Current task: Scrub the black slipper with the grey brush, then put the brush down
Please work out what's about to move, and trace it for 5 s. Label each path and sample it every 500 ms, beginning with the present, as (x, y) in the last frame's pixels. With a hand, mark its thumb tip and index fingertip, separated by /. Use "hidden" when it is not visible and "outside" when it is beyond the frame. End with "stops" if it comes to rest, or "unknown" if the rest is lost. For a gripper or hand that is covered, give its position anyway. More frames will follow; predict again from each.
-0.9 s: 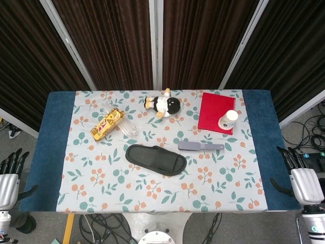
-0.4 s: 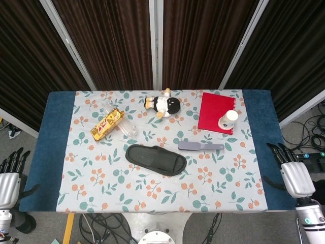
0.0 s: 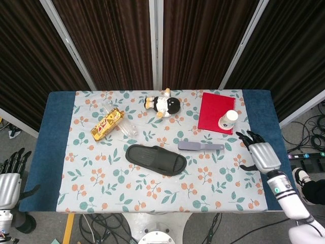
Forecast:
grey brush: (199, 146) (199, 146) (199, 146) (199, 146) (197, 147) (198, 146) (199, 145) (203, 142) (202, 142) (195, 149) (185, 151)
left robot hand: (40, 185)/(31, 151) (41, 187)/(31, 152) (41, 185)/(31, 152) (40, 186)/(29, 153) (39, 187)/(28, 153) (40, 185)/(29, 151) (56, 174)/(48, 140) (102, 164)/(111, 133) (128, 165)/(145, 138) (136, 164)/(153, 143) (137, 163)/(151, 145)
right robot hand: (240, 166)/(236, 132) (215, 158)/(209, 138) (213, 158)/(210, 143) (209, 160)/(206, 143) (202, 157)/(201, 144) (202, 155)/(201, 144) (206, 152)/(202, 141) (212, 149)/(208, 138) (212, 150)/(208, 138) (203, 155)/(200, 144) (193, 156)/(189, 147)

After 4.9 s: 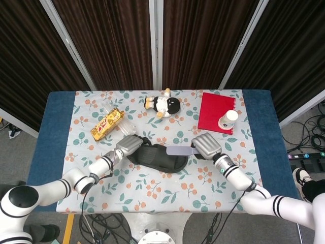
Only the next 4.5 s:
grey brush: (187, 151) (176, 151) (178, 149) (176, 155) (177, 154) (178, 161) (188, 156) (199, 147) (198, 150) (198, 151)
left robot hand: (137, 163)/(151, 145) (136, 163)/(150, 145) (136, 163)/(150, 145) (136, 163)/(150, 145) (136, 164)/(151, 145) (137, 164)/(151, 145) (135, 163)/(151, 140) (124, 156)/(137, 127) (90, 152)/(93, 119) (52, 159)/(47, 126)
right robot hand: (196, 157)/(192, 147) (183, 156)/(179, 147) (186, 155)/(182, 145) (183, 160)/(179, 151) (185, 159)/(180, 150) (185, 165)/(180, 155) (196, 161)/(192, 151) (207, 152)/(204, 142) (219, 152)/(214, 137) (244, 149)/(239, 123)

